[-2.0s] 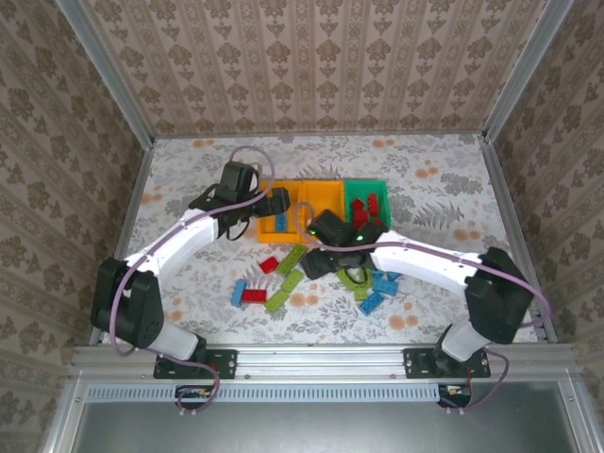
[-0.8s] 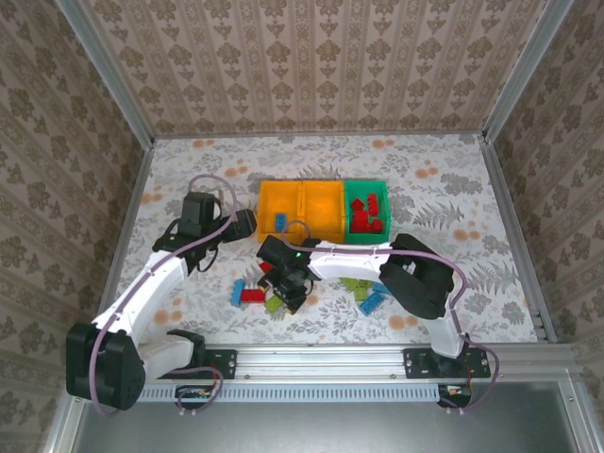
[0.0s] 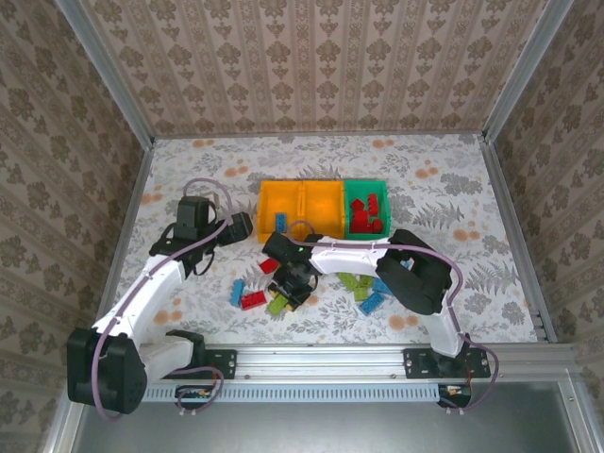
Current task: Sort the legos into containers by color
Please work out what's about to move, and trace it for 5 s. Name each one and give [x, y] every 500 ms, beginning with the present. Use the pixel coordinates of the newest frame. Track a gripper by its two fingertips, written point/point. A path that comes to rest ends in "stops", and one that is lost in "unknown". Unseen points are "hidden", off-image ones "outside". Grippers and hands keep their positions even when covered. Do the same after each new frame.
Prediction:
green lego brick: [278, 303] hidden hidden hidden [327, 210] [328, 214] [328, 217] [328, 217] [328, 217] [328, 217] hidden
red lego brick: [253, 300] [253, 300] [253, 300] [253, 300] [253, 300] [253, 300] [254, 302] [256, 306] [260, 309] [263, 310] hidden
robot's left gripper: [215, 231]/[245, 222] [216, 238]/[245, 229] [229, 248]/[260, 247] [241, 273]/[273, 277] [251, 283]/[280, 296] [250, 284]/[277, 300] [246, 291]/[271, 305] [251, 296]/[273, 307] [262, 301]/[272, 306] [276, 286]/[285, 290] [347, 211]/[356, 215]
robot's right gripper: [279, 297]/[290, 306] [304, 291]/[312, 296] [325, 227]/[334, 230] [326, 205]/[335, 205] [326, 205]/[337, 203] [320, 206]/[339, 202] [317, 206]/[340, 202] [320, 208]/[343, 204] [325, 207]/[349, 204] [345, 193]/[371, 194] [380, 223]/[406, 227]

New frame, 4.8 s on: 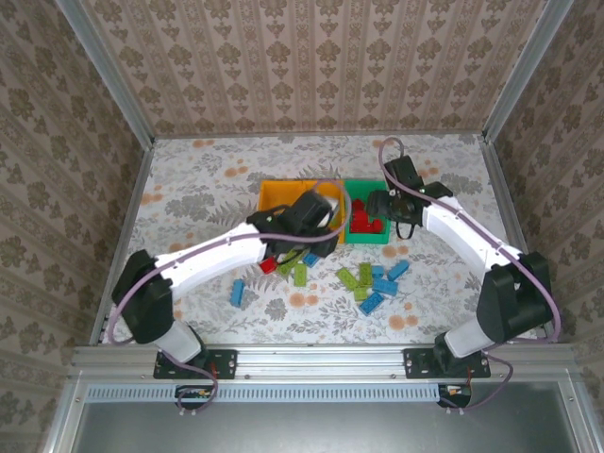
green lego brick: [347, 278] [347, 278] [347, 278] [347, 278] [347, 279] [345, 279] [340, 262] [327, 219] [321, 219] stops
robot's left gripper: [321, 237]/[330, 241] [362, 201]/[371, 204] [365, 191]/[385, 194] [336, 182]/[364, 184] [275, 192]/[304, 188] [258, 202]/[286, 196] [246, 213]/[276, 207] [233, 241]/[266, 240] [220, 290]/[251, 284] [232, 296]/[246, 293] [240, 270]/[247, 268]
robot's right gripper: [374, 207]/[399, 211] [388, 231]/[414, 237] [376, 244]/[400, 247] [338, 269]/[359, 259] [332, 278]/[350, 266] [337, 280]/[346, 273] [328, 242]/[337, 239] [320, 206]/[330, 206] [318, 206]/[334, 207] [324, 207]/[346, 208] [363, 232]/[387, 235]

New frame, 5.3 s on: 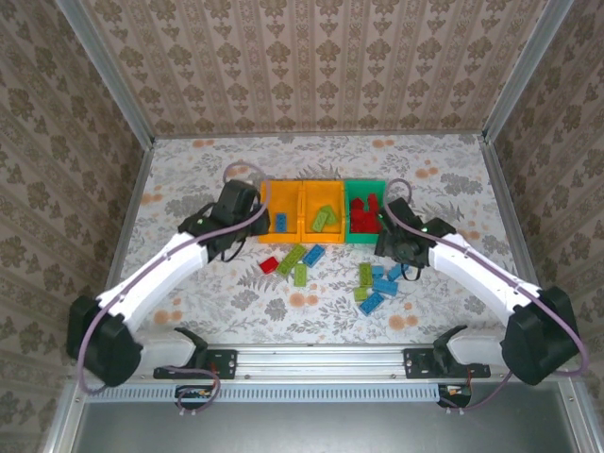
blue lego brick: hidden hidden [287, 209] [286, 209] [286, 211] [288, 218] [289, 222] [291, 223] [291, 223] [291, 223] hidden
blue lego brick: [398, 270] [398, 270] [389, 264] [346, 230] [312, 208] [291, 205] stops
robot's left gripper: [255, 218]/[263, 217] [275, 204]/[285, 203] [269, 201]/[298, 202] [247, 212]/[280, 213] [234, 236]/[266, 235] [237, 256]/[269, 255] [246, 269]/[277, 268] [245, 269]/[274, 273] [253, 260]/[282, 271] [264, 265]/[278, 272] [272, 266]/[280, 270]
robot's right gripper: [385, 247]/[411, 254] [400, 258]/[422, 269] [397, 266]/[409, 272] [386, 230]/[390, 232] [293, 190]/[297, 191] [282, 195]/[293, 198] [278, 197]/[295, 200] [290, 193]/[307, 197] [302, 190]/[320, 194] [316, 191]/[334, 196] [341, 190]/[360, 196]

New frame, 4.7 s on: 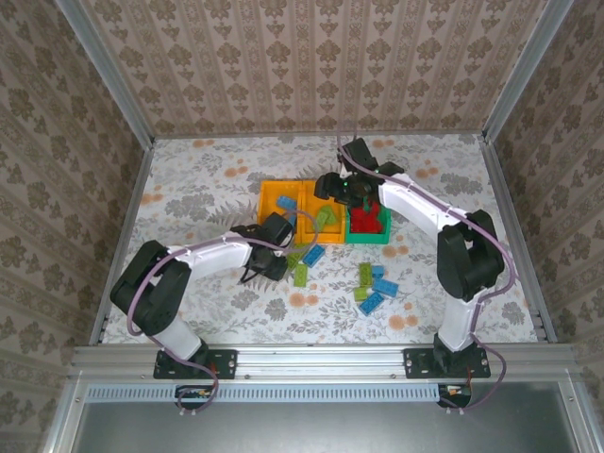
small blue lego brick: [377, 272] [377, 272] [377, 272] hidden hidden hidden hidden hidden hidden [277, 210] [277, 210]
green lego brick: [365, 275] [365, 275] [365, 275] [365, 275] [365, 275] [356, 275] [350, 277] stops
robot's left gripper: [270, 268]/[277, 271] [275, 253]/[284, 257] [347, 200]/[355, 203] [366, 200]/[377, 202] [354, 198]/[381, 202] [347, 201]/[374, 205] [335, 209]/[362, 213] [266, 209]/[297, 208] [234, 239]/[266, 235] [272, 268]/[302, 275] [293, 276]/[317, 282]
robot's right gripper: [320, 192]/[338, 198] [360, 191]/[379, 198] [384, 232]/[405, 240] [385, 255]/[405, 264] [370, 272]/[390, 277] [374, 270]/[388, 273] [374, 259]/[384, 261] [322, 215]/[330, 217] [285, 203]/[294, 206] [283, 201]/[298, 207] [294, 189]/[314, 195]

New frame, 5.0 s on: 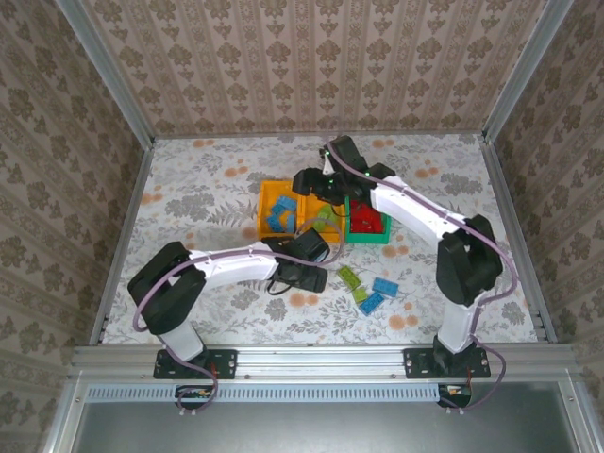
green lego brick: [349, 277] [349, 277] [349, 277] hidden hidden hidden hidden hidden [307, 220] stops
robot's left gripper: [293, 276]/[317, 282] [300, 281]/[308, 283] [313, 246]/[321, 248] [316, 206]/[324, 207] [322, 205]/[335, 205] [310, 209]/[338, 208] [284, 223]/[314, 222] [294, 252]/[323, 264] [304, 253]/[331, 269] [305, 253]/[330, 268] [314, 260]/[326, 267]
robot's right gripper: [296, 187]/[316, 194] [338, 194]/[360, 200] [356, 238]/[380, 238] [339, 274]/[362, 268] [344, 281]/[360, 276] [341, 260]/[350, 258] [325, 218]/[333, 219] [316, 209]/[325, 211] [314, 208]/[328, 210] [325, 207]/[344, 210] [360, 209]/[381, 214]

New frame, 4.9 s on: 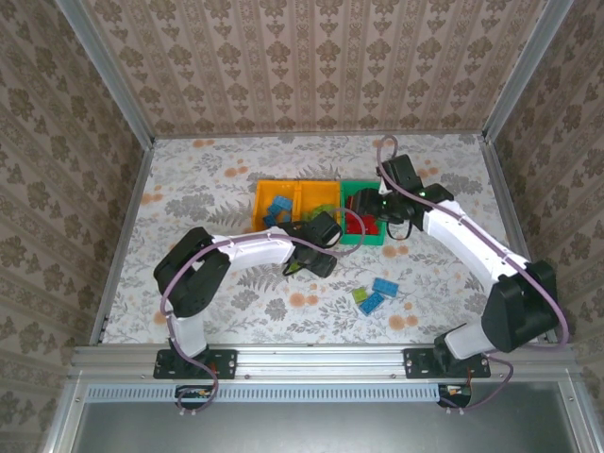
blue lego brick: hidden [313, 221] hidden hidden hidden hidden [284, 210] stops
blue lego brick: [385, 287] [385, 287] [384, 285] [383, 282] [381, 280] [384, 273] [384, 273] [378, 265] [365, 247] [305, 202] [281, 201]
robot's left gripper: [313, 259]/[326, 267] [317, 252]/[325, 256] [274, 203]/[282, 204] [273, 208]/[286, 209] [266, 205]/[289, 208] [254, 218]/[285, 222] [252, 218]/[284, 222] [252, 221]/[283, 224] [246, 229]/[278, 233] [246, 246]/[277, 251] [262, 256]/[292, 265]
robot's right gripper: [357, 206]/[377, 211] [380, 251]/[403, 259] [383, 272]/[402, 292] [382, 279]/[397, 300] [383, 277]/[391, 290] [396, 261]/[401, 267] [387, 262]/[403, 281] [383, 269]/[395, 283] [367, 244]/[374, 249] [296, 193]/[303, 196] [278, 192]/[288, 195]

